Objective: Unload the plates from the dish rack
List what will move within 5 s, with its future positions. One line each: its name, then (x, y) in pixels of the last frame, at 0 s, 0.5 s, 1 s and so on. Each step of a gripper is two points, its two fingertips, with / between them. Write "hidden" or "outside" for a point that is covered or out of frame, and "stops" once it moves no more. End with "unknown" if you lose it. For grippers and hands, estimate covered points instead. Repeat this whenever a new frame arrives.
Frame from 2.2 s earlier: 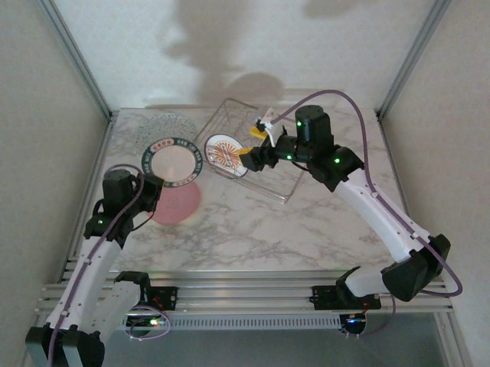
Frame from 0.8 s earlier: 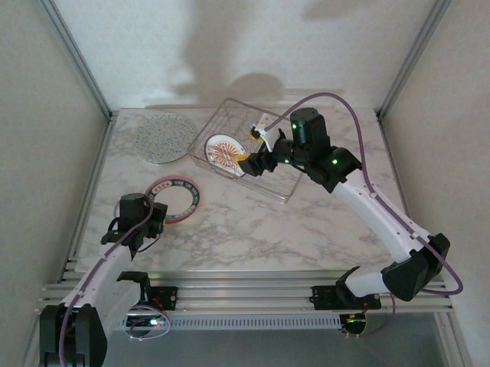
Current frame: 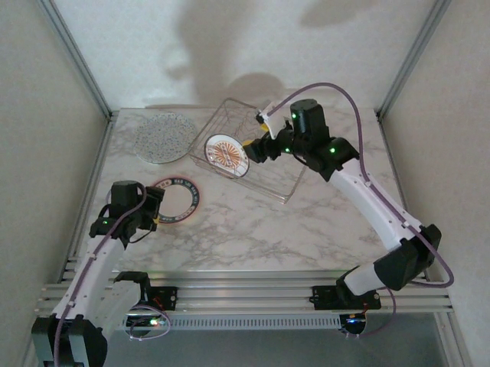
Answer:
orange sunburst plate: (227, 156) (227, 156) (227, 156) (227, 156) (229, 152) (232, 139) (247, 130) (255, 126) (253, 124) (244, 125) (224, 131)
robot's left gripper: (157, 215)/(161, 194) (163, 168)/(170, 151) (195, 145)/(207, 133) (195, 144)/(208, 132) (187, 149)/(201, 137) (188, 152)/(201, 140) (210, 149)/(223, 139) (227, 146)/(237, 137) (232, 139)/(236, 135) (235, 133)/(235, 133) (221, 142)/(221, 141)
robot's right gripper: (245, 145)/(261, 128) (242, 144)/(255, 136) (238, 147)/(246, 142) (233, 149)/(237, 145) (235, 146)/(237, 145) (240, 130)/(242, 129) (269, 124)/(271, 124) (272, 125)/(274, 125) (270, 125)/(271, 126) (270, 124)/(271, 125) (276, 122)/(286, 129)

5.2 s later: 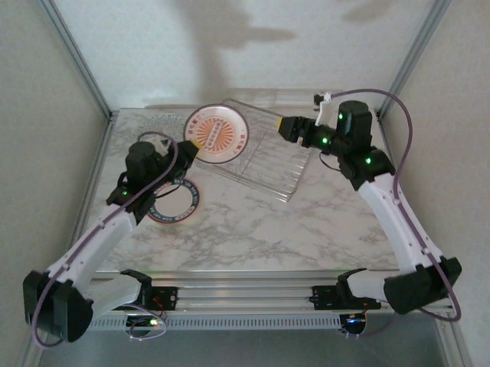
orange sunburst plate: (216, 134) (174, 180) (171, 200) stops
robot's left gripper: (199, 146)/(199, 145) (161, 195)/(161, 194) (160, 213)/(160, 212) (161, 216)/(162, 215) (162, 216)/(163, 214) (162, 216)/(164, 204) (161, 219)/(164, 204) (161, 217)/(165, 200) (158, 219)/(164, 198) (140, 185)/(149, 159) (106, 180)/(123, 156)
robot's right gripper: (278, 123)/(290, 125) (248, 181)/(259, 160) (244, 193)/(252, 170) (243, 192)/(252, 170) (242, 191)/(251, 169) (241, 189)/(251, 167) (241, 188)/(251, 166) (241, 186)/(251, 164) (240, 181)/(251, 158) (293, 132)/(325, 123) (335, 175)/(365, 183)

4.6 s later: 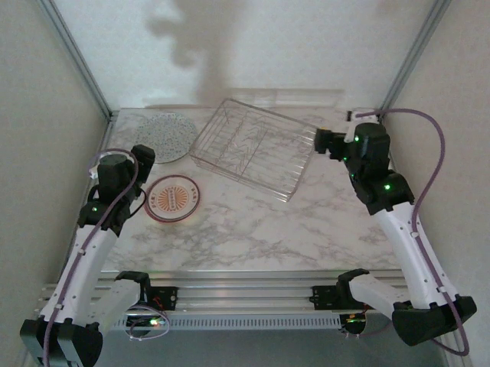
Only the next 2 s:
robot's left gripper: (136, 177)/(146, 151) (101, 189)/(121, 166) (106, 196)/(130, 179) (113, 185)/(137, 171) (120, 182)/(145, 171)
robot's right gripper: (322, 131)/(355, 133) (330, 187)/(359, 192) (317, 180)/(344, 181) stops

